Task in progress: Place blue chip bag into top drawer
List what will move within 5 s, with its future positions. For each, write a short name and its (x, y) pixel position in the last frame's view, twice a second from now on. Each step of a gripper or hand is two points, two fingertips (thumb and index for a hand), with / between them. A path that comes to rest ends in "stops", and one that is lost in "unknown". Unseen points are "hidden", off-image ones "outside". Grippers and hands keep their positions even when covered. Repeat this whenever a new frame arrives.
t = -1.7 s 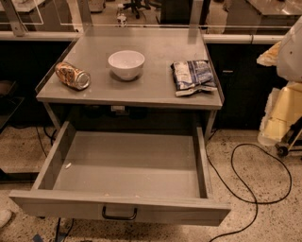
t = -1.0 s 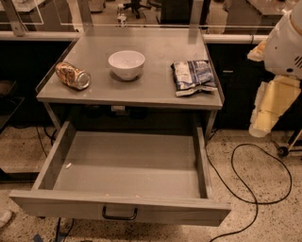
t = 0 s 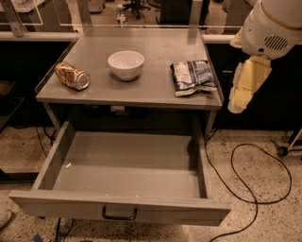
robot gripper with yellow fingers: (235, 110)/(233, 45) (221, 103)/(220, 47) (212, 98)/(212, 48) (206, 94)/(207, 50) (200, 90)/(201, 52) (202, 91)/(202, 55) (202, 92)/(202, 58) (201, 94)/(201, 61) (197, 98)/(198, 64) (197, 91)/(197, 70) (197, 85)/(197, 74)
human hand: outside outside outside outside outside (6, 152)/(4, 163) (7, 154)/(4, 165) (8, 158)/(5, 168) outside outside outside

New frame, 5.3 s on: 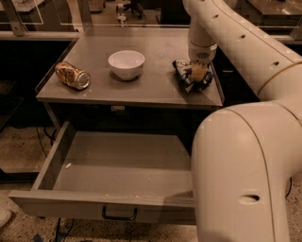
blue chip bag: (193, 75) (196, 71) (200, 67) (199, 69) (199, 71) (199, 73) (200, 75) (196, 92) (188, 113) (182, 125) (170, 153)
robot gripper with yellow fingers: (197, 82)/(197, 77) (201, 76)/(201, 72) (206, 70)/(205, 67) (206, 73)/(205, 69) (205, 75)/(204, 71) (206, 77)/(205, 73) (207, 78)/(206, 74) (204, 96)/(203, 92) (197, 116)/(196, 112) (190, 128)/(190, 124) (176, 155)/(176, 151)

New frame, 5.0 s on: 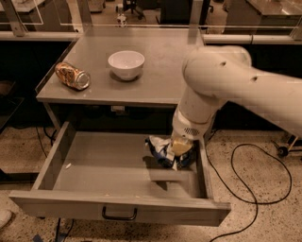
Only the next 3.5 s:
blue chip bag: (170, 153) (161, 163) (165, 165) (164, 173) (162, 181) (162, 182) (162, 182) (160, 186)
robot gripper with yellow fingers: (176, 155)/(176, 151) (168, 165)/(167, 161) (171, 167)/(171, 163) (169, 177)/(169, 172) (167, 186)/(167, 182) (166, 187)/(166, 182) (166, 187)/(166, 182) (164, 195)/(168, 177)

